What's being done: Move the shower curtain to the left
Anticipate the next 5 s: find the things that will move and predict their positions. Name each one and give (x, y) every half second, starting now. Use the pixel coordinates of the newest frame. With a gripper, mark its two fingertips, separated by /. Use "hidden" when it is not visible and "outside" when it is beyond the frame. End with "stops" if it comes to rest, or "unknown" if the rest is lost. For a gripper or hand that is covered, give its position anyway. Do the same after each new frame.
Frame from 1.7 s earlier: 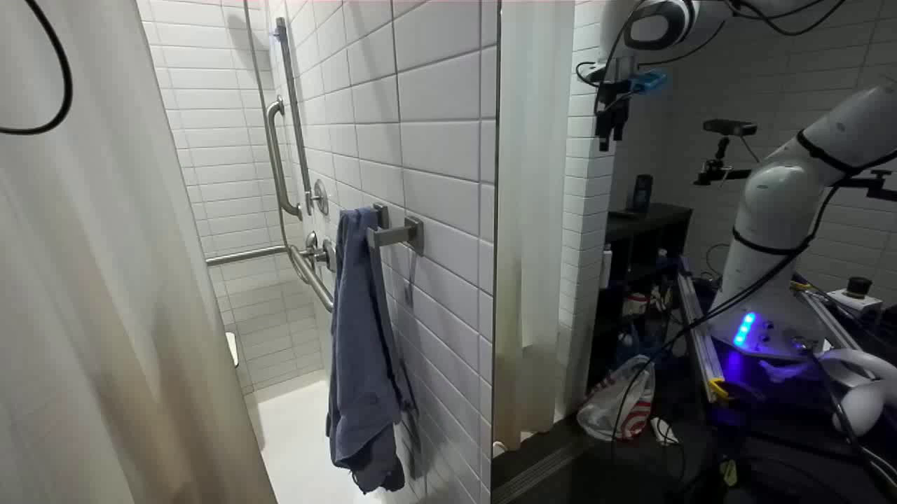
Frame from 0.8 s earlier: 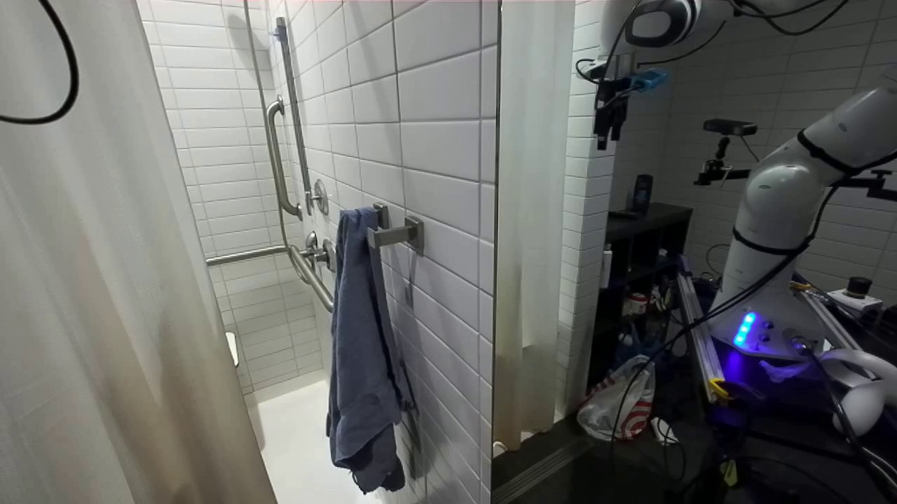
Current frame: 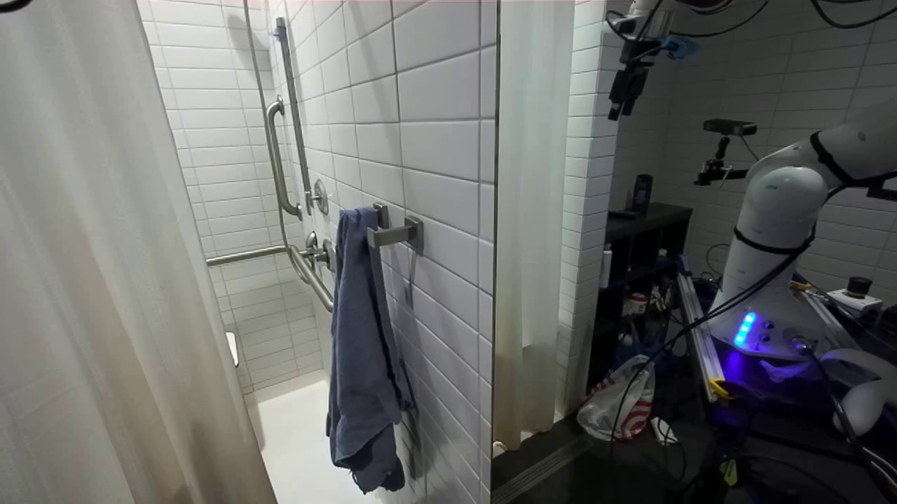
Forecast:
gripper: outside outside (51, 218)/outside (149, 208)/(83, 204) (164, 206)/(102, 203) (189, 185)/(130, 185) (202, 175)/(146, 172) (208, 166)/(155, 161) (204, 164)/(154, 157) (199, 166)/(151, 158) (189, 167)/(165, 163)

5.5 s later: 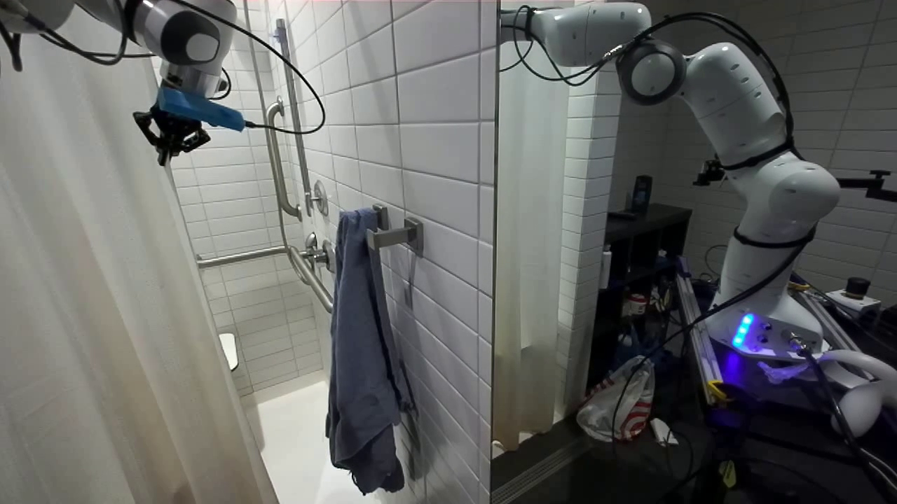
cream shower curtain: (102, 280) (91, 298) (80, 317) (73, 334) (73, 350) (73, 366) (60, 395) (46, 426) (32, 456) (31, 466) (18, 481)
gripper: (161, 166)/(160, 166) (119, 169)/(118, 169) (72, 173)/(71, 172) (40, 178)/(39, 178) (30, 180)/(29, 180) (9, 178)/(8, 178) outside outside outside outside outside

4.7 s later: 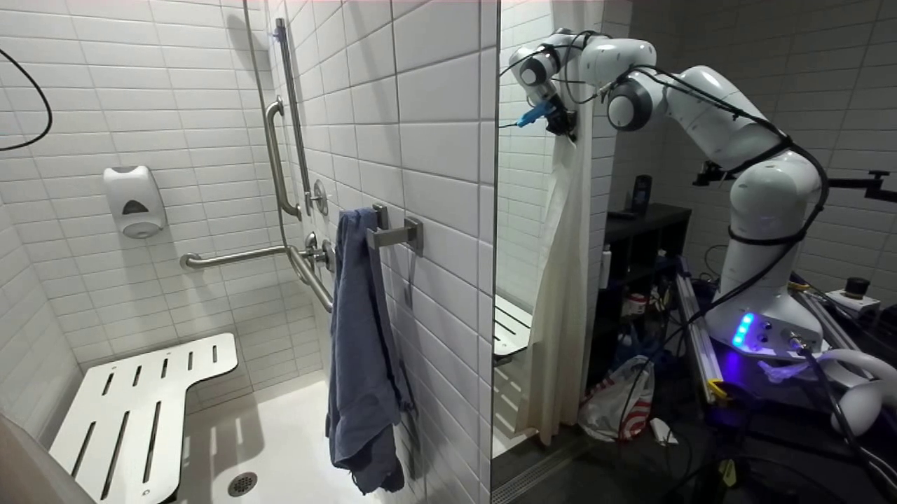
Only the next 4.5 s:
cream shower curtain: (28, 473) (14, 485) (18, 482) (20, 479) (15, 483) (10, 487) (27, 441) stops
gripper: outside outside outside outside outside outside outside (34, 107)/outside (91, 93)/(22, 87) (116, 121)/(43, 117)

